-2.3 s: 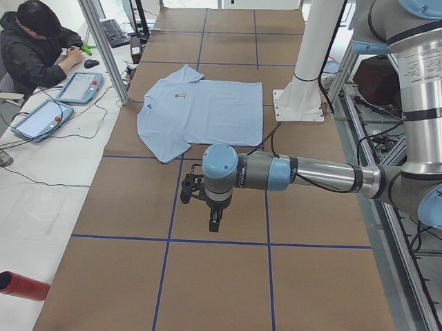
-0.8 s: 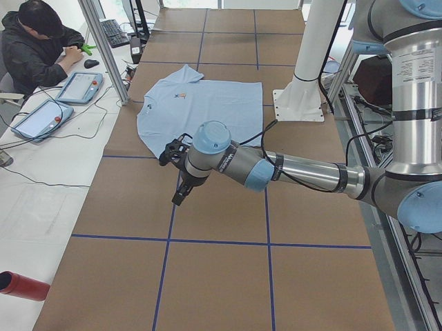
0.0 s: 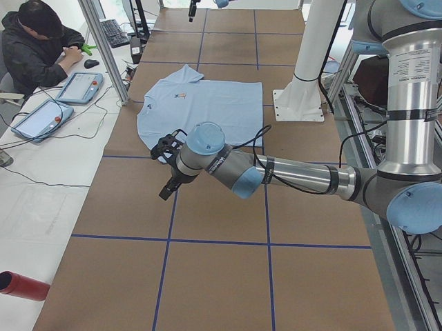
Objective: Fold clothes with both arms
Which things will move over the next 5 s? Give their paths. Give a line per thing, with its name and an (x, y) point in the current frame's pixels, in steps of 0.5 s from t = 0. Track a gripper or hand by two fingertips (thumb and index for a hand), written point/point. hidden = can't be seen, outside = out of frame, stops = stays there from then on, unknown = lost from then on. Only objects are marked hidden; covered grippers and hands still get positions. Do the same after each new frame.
robot's right gripper: (191, 23)/(190, 18) (187, 52)/(188, 47) (188, 64)/(189, 61) (187, 66)/(187, 62) (187, 67)/(187, 63) (187, 66)/(187, 65) (185, 66)/(185, 66) (182, 64)/(182, 64) (181, 75)/(181, 74) (182, 81)/(182, 81) (182, 83)/(182, 83)

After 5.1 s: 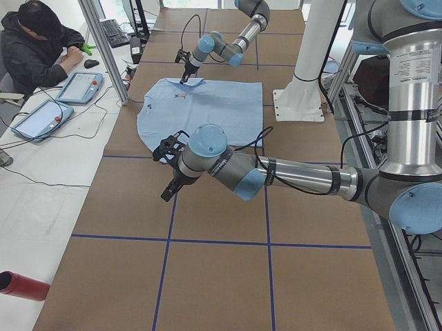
robot's left gripper: (167, 196)/(184, 178) (167, 196)/(184, 178) (164, 192)/(182, 175) (158, 180)/(172, 162) (154, 167)/(161, 151) (155, 159)/(158, 148) (159, 161)/(161, 152) (162, 163)/(165, 156) (164, 163)/(166, 158) (165, 154)/(165, 153) (170, 132)/(171, 131)
robot's right gripper: (182, 84)/(182, 84) (180, 85)/(181, 83) (177, 84)/(180, 75) (170, 64)/(172, 56) (173, 37)/(172, 30) (178, 22)/(175, 16) stops

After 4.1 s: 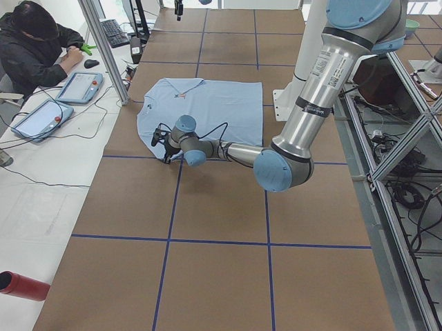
robot's left gripper: (165, 161)/(165, 160) (165, 149)/(165, 148) (172, 127)/(172, 127) (173, 123)/(173, 123) (173, 124)/(174, 118) (178, 121)/(181, 109) (192, 117)/(195, 104) (216, 122)/(217, 107) (244, 134)/(242, 120) (256, 143)/(253, 134) (257, 147)/(254, 139)
robot's right gripper: (179, 22)/(177, 16) (179, 21)/(177, 15) (179, 22)/(177, 16) (179, 22)/(177, 16) (180, 26)/(178, 20) (188, 42)/(190, 36) (215, 57)/(219, 53) (241, 69)/(246, 65) (254, 72)/(260, 69) (257, 74)/(263, 71) (258, 74)/(263, 71)

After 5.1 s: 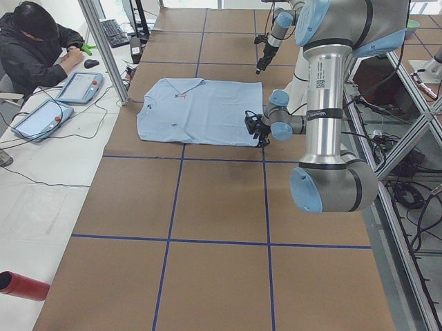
light blue t-shirt: (201, 112) (201, 112) (201, 112) (201, 112) (201, 112) (201, 112) (201, 112) (202, 111) (203, 109) (204, 107) (207, 105)
green-handled grabber stick: (80, 49) (80, 49) (80, 49) (79, 47) (79, 46) (75, 41) (70, 35) (63, 33) (54, 35) (44, 38) (37, 41)
human hand on the left: (75, 49)/(81, 50) (75, 50)/(82, 51) (75, 51)/(82, 51) (76, 51)/(83, 51) (76, 52)/(83, 52) (70, 52)/(76, 55) (64, 53)/(68, 58) (56, 57)/(58, 64) (45, 67)/(48, 73) (34, 77)/(37, 82) (25, 83)/(28, 88)
human hand on the right: (74, 48)/(79, 48) (72, 49)/(77, 49) (72, 49)/(77, 48) (75, 46)/(81, 45) (78, 44)/(86, 42) (74, 39)/(80, 37) (69, 35)/(74, 32) (62, 33)/(66, 30) (52, 35)/(55, 32) (42, 37)/(45, 33) (35, 40)/(37, 36)
robot's left gripper: (258, 147)/(255, 139) (260, 147)/(257, 139) (261, 147)/(258, 139) (260, 144)/(259, 142) (260, 143)/(260, 142) (260, 140)/(260, 140) (260, 140)/(260, 140) (260, 140)/(260, 140) (260, 140)/(260, 139) (260, 136)/(260, 136) (271, 103)/(271, 102)
robot's right gripper: (257, 74)/(263, 71) (257, 74)/(262, 71) (257, 74)/(262, 71) (257, 74)/(262, 71) (256, 78)/(262, 75) (256, 84)/(260, 81) (255, 85)/(259, 82) (256, 86)/(260, 82) (258, 86)/(260, 84) (259, 82)/(259, 82) (263, 56)/(263, 56)

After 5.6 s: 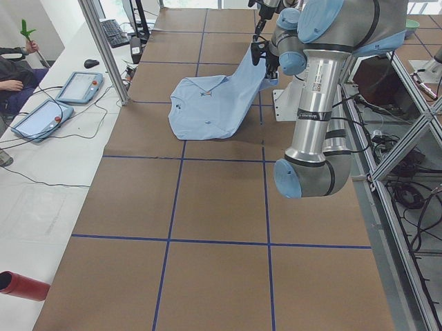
light blue t-shirt: (215, 102) (209, 104) (204, 106) stops
green-handled grabber stick: (32, 45) (27, 46) (23, 46) stops
human hand on the right: (30, 45)/(32, 41) (26, 46)/(28, 42) (21, 47)/(23, 43) (20, 47)/(22, 43) (19, 48)/(21, 44) (18, 47)/(20, 43) (17, 47)/(19, 43) (16, 46)/(18, 42) (17, 47)/(20, 44) stops
robot's left gripper: (266, 78)/(266, 78) (231, 85)/(231, 85) (203, 101)/(203, 101) (184, 118)/(184, 118) (178, 130)/(178, 129) (178, 130)/(178, 129) (184, 130)/(186, 121) (210, 133)/(212, 118) (225, 138)/(224, 126) (229, 140)/(228, 129) (233, 139)/(232, 131)
robot's right gripper: (255, 41)/(255, 41) (224, 41)/(225, 41) (198, 53)/(198, 53) (185, 66)/(185, 66) (183, 73)/(183, 73) (183, 75)/(185, 73) (181, 75)/(186, 68) (182, 71)/(185, 64) stops

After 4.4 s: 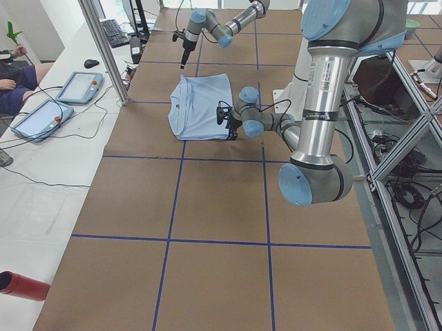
light blue t-shirt: (202, 108) (202, 108) (202, 108) (200, 109) (195, 113) (185, 120) (175, 127) stops
human hand on the right: (18, 48)/(21, 45) (18, 49)/(21, 45) (19, 49)/(22, 46) (19, 50)/(22, 46) (20, 52)/(23, 49) (22, 56)/(26, 53) (24, 60)/(28, 57) stops
robot's left gripper: (228, 140)/(227, 129) (232, 139)/(232, 130) (233, 138)/(233, 132) (233, 136)/(233, 136) (210, 144)/(210, 143) (167, 153)/(167, 153) (140, 158)/(140, 158) (145, 153)/(151, 143) (148, 152)/(156, 139) stops
robot's right gripper: (182, 69)/(185, 62) (182, 69)/(185, 62) (183, 69)/(185, 62) (183, 69)/(185, 62) (183, 69)/(185, 62) (183, 69)/(185, 62) (182, 70)/(186, 63) (180, 82)/(186, 77) (178, 94)/(184, 90) (181, 99)/(187, 95) (183, 102)/(188, 97)

